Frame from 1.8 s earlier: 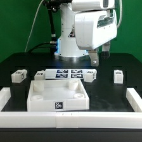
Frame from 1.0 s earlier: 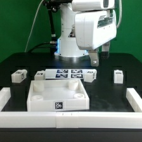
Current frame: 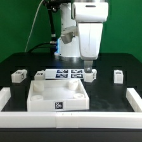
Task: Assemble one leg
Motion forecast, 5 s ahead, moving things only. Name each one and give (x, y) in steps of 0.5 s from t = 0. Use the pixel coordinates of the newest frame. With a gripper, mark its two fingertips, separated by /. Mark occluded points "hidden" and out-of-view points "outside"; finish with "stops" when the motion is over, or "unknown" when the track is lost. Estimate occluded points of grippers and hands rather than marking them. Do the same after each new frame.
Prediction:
white square tabletop: (58, 95) (58, 95) (58, 95) (58, 95) (58, 95) (58, 95) (55, 96) (56, 96) (74, 98) (88, 100) (95, 100)
gripper: (88, 71)/(87, 64) (80, 73)/(78, 67) (64, 76)/(65, 69) (62, 82)/(62, 74) (60, 90)/(61, 81) (60, 90)/(61, 83) (61, 86)/(61, 86) (61, 86)/(61, 86) (77, 87)/(77, 86) (98, 92)/(97, 91) (105, 93)/(105, 92)

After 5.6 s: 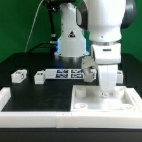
gripper: (105, 95)/(104, 89) (106, 97)/(104, 87) (106, 85)/(106, 77) (103, 76)/(105, 68) (98, 75)/(111, 70) (100, 72)/(119, 71) (105, 71)/(124, 72) (109, 70)/(128, 70) (107, 70)/(126, 71) (109, 70)/(127, 71) (111, 74)/(130, 75)

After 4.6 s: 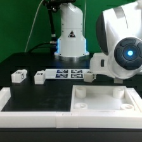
white table leg: (118, 77) (118, 77) (118, 77) (119, 72) (119, 67) (120, 66) (122, 69) (118, 61) (124, 63) (121, 69) (120, 70)
gripper: (109, 71)/(128, 72) (111, 75)/(129, 75) (116, 75)/(125, 76) (116, 75)/(124, 76) (116, 68)/(124, 68) (117, 64)/(125, 64) (118, 66)/(127, 66) (113, 56)/(123, 56) (119, 57)/(128, 56) (115, 63)/(125, 62) (113, 64)/(123, 63)

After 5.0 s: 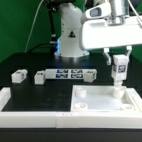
white table leg: (120, 70) (124, 84) (129, 84) (129, 86) (128, 88) (129, 89) (130, 93) (129, 95) stops
gripper: (113, 64)/(123, 63) (113, 77)/(124, 76) (121, 78)/(132, 76) (121, 79)/(132, 78) (120, 81)/(131, 80) (120, 82)/(131, 80) (122, 86)/(132, 85) (121, 89)/(132, 87) (115, 89)/(137, 86) (114, 88)/(138, 85) (112, 87)/(137, 84)

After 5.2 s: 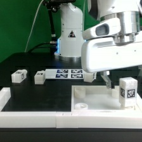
gripper: (114, 88)/(138, 83) (116, 88)/(140, 83) (122, 87)/(134, 84) (122, 86)/(134, 85) (124, 86)/(135, 87) (129, 85)/(135, 88) (123, 84)/(141, 89) (117, 87)/outside (118, 89)/outside (124, 88)/(136, 87) (124, 88)/(136, 89)

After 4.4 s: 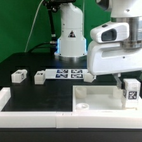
gripper: (124, 88)/(137, 87) (123, 89)/(136, 89) (128, 88)/(137, 91) (133, 88)/(139, 92) (123, 87)/outside (119, 88)/outside (118, 90)/outside (124, 89)/(136, 89) (124, 89)/(137, 90) (128, 88)/(137, 91) (125, 87)/(141, 93)

